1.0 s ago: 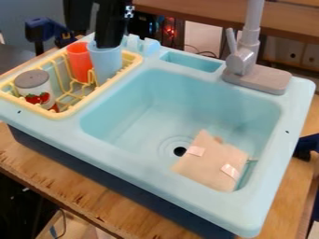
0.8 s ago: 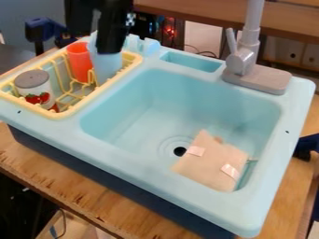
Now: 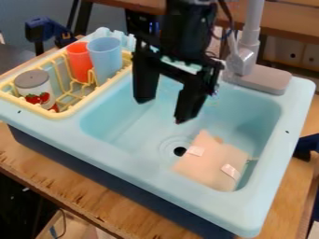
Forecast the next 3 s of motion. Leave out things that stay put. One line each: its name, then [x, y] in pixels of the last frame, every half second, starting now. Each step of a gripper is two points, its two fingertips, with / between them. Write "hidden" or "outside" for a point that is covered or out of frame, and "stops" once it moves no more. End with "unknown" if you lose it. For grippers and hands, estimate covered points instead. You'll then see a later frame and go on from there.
beige square cloth: [211, 161] [211, 161] [211, 161] [211, 161] [209, 161] [216, 152] [223, 144]
black robot gripper: [144, 101]/[183, 121] [162, 132]/[203, 154] [180, 154]/[220, 178] [182, 161]/[224, 184] [180, 167]/[219, 184] [191, 148]/[229, 166] [202, 130]/[238, 149]

